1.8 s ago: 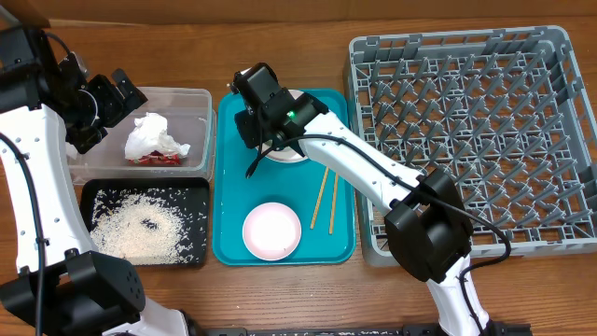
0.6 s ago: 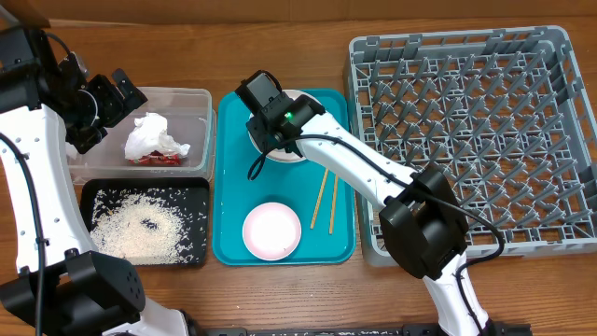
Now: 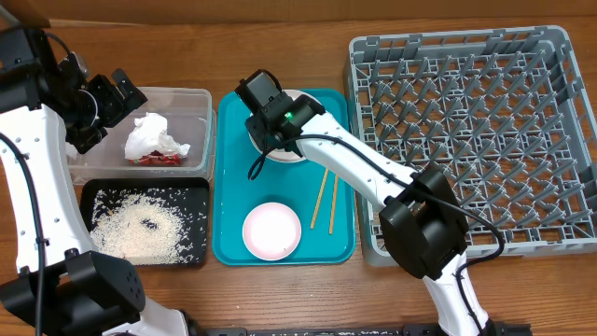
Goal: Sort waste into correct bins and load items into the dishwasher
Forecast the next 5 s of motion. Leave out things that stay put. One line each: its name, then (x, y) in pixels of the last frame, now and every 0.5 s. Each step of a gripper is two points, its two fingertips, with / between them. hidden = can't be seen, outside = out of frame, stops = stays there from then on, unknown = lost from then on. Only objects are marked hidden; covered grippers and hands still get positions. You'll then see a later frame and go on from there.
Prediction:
white cup: hidden hidden hidden hidden hidden (291, 76) (326, 63) (360, 54) (357, 64) (356, 56) (354, 55)
robot's right gripper: (261, 127)/(277, 117) (252, 123)/(266, 113) (261, 127)/(269, 123) (266, 127)/(270, 124) (270, 127)/(270, 127) (278, 93)/(278, 93) (356, 48)/(356, 48) (365, 57)/(365, 57) (362, 68)/(362, 68) (362, 58)/(362, 58) (359, 60)/(359, 59)

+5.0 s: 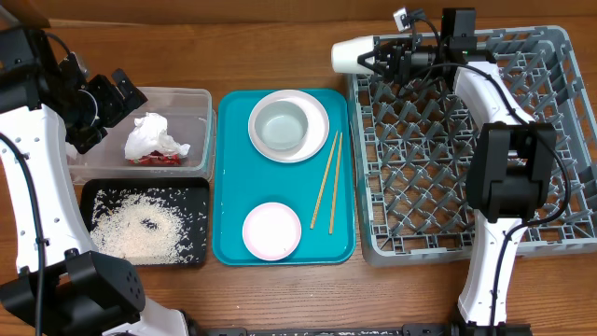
white cup: (354, 55) (350, 56) (346, 56) (328, 74) (316, 90) (328, 67) (308, 43) (300, 30) hidden hidden (289, 42)
robot's right gripper: (359, 60)/(359, 59) (354, 59)/(355, 59) (354, 64)/(355, 61) (372, 60)/(372, 59) (373, 64)/(374, 64) (313, 65)/(326, 58) (296, 55)/(316, 44) (294, 37)/(330, 23) (288, 43)/(332, 26) (266, 13)/outside (288, 26)/(322, 4)

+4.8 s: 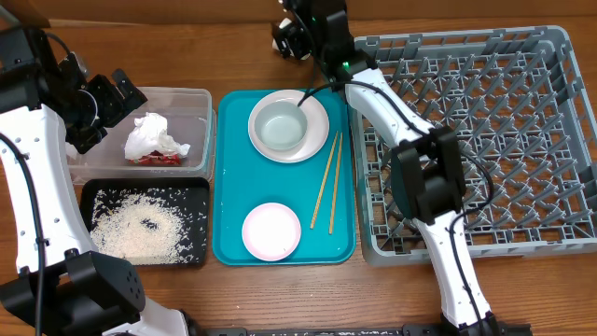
white cup: (291, 39) (286, 46) (281, 54) (275, 53) (272, 54) (269, 55) (269, 55) (269, 55) (269, 55) (269, 55) (276, 47)
robot's right gripper: (280, 26)/(314, 3) (280, 43)/(311, 19) (269, 68)/(296, 44) (270, 77)/(296, 53) (270, 74)/(296, 53) (266, 74)/(293, 52) (266, 76)/(293, 55) (271, 74)/(291, 60) (272, 74)/(290, 60) (272, 73)/(290, 60) (274, 59)/(292, 45)

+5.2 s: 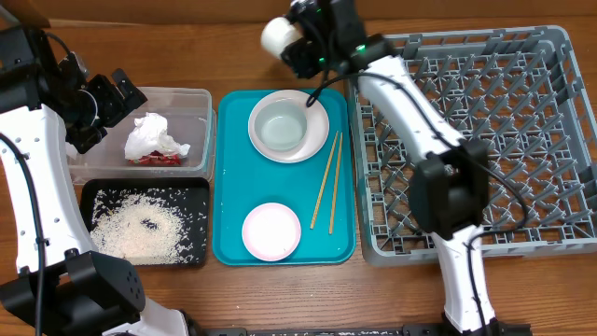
white cup: (282, 38) (367, 33) (383, 54) (383, 66) (380, 82) (374, 93) stops
robot's right gripper: (289, 56)/(309, 43) (371, 54)/(397, 44) (384, 67)/(410, 58) (382, 74)/(407, 65) (376, 81)/(408, 70) (370, 82)/(411, 68) (320, 85)/(327, 82) (255, 118)/(265, 110) (247, 126)/(266, 113) (250, 135)/(268, 124) (261, 143)/(269, 138)

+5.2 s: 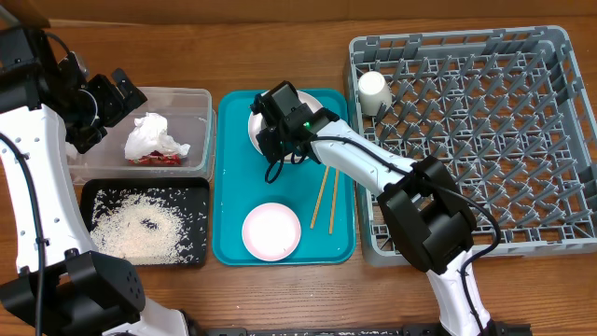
grey bowl: hidden (297, 118) (342, 105) (387, 99) (384, 108) (382, 118) (378, 113) (377, 112) (378, 114) (379, 118) (382, 120)
robot's right gripper: (266, 143)/(270, 140) (264, 127)/(264, 127) (330, 105)/(331, 105) (390, 96)/(390, 96) (397, 102)/(397, 102) (385, 113)/(385, 113) (378, 104)/(378, 104) (379, 102)/(379, 102) (380, 95)/(380, 95) (385, 103)/(385, 103) (388, 99)/(389, 105)

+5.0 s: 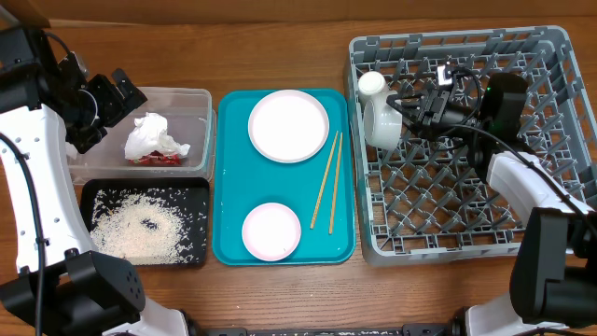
grey bowl: (382, 120) (392, 118) (393, 128) (393, 139) stops
small pink bowl: (271, 231) (271, 231) (271, 231) (271, 231) (271, 231) (271, 231) (271, 231) (271, 232) (293, 232) (301, 228) (329, 218)
robot's right gripper: (388, 99)/(389, 105) (420, 88)/(422, 101) (419, 96)/(422, 107) (375, 95)/(388, 106) (291, 181)/(319, 166) (281, 256)/(294, 237) (269, 264)/(273, 256) (279, 266)/(282, 258) (288, 259)/(288, 259) (283, 256)/(283, 256) (359, 201)/(359, 201)

